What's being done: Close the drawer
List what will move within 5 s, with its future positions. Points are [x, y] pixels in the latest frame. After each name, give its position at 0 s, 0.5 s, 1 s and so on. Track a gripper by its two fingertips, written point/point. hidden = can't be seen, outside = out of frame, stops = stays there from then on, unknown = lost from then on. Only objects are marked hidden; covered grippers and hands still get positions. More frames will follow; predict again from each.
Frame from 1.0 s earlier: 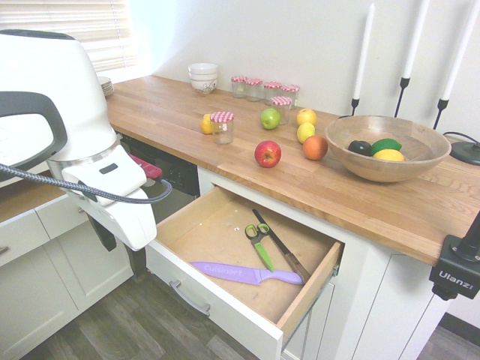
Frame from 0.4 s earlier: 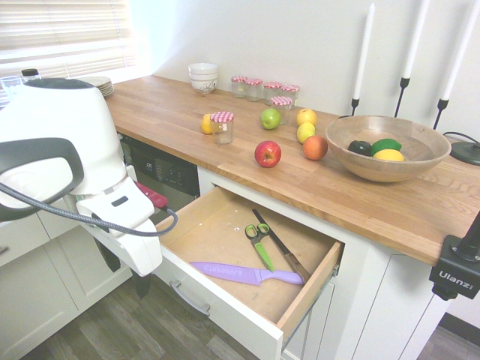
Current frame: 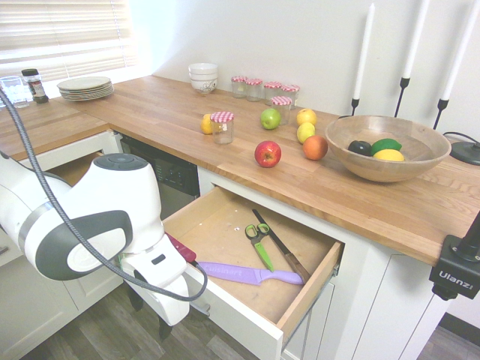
white wooden drawer: [241, 268] [241, 268] [241, 268] [241, 268] [241, 268] [241, 268] [249, 263] [261, 254] [270, 245] [273, 238] [275, 234]
purple knife: [247, 274] [247, 274] [247, 274] [247, 274] [247, 274] [247, 274] [256, 265] [271, 250] [286, 236] [293, 229] hidden
green scissors: [259, 243] [259, 243] [259, 243] [259, 243] [259, 243] [259, 243] [267, 235] [281, 222] [292, 212] hidden hidden
wooden-handled knife: [283, 248] [283, 248] [283, 248] [283, 248] [283, 248] [283, 248] [291, 240] [304, 226] hidden hidden hidden
gripper: [166, 334]/[142, 309] [179, 342]/[156, 319] [182, 339]/[160, 317] [179, 334]/[162, 318] [176, 331]/[166, 321] [181, 321]/[181, 321] [198, 309]/[198, 309] [222, 284]/[222, 284] [239, 264]/[239, 264] [248, 250]/[248, 250] [261, 244]/[261, 244]

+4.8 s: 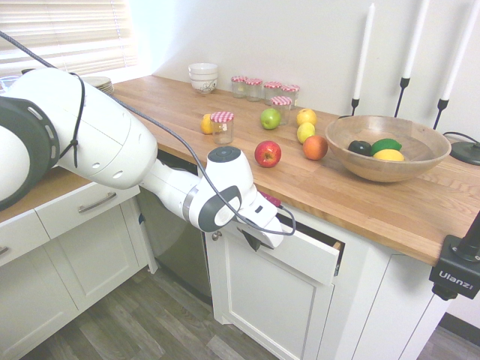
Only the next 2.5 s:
gripper: [256, 247]/[256, 247] [261, 242]/[261, 242] [258, 242]/[258, 242] [230, 247]/[230, 247] [199, 256]/[199, 256] [182, 270]/[179, 267]

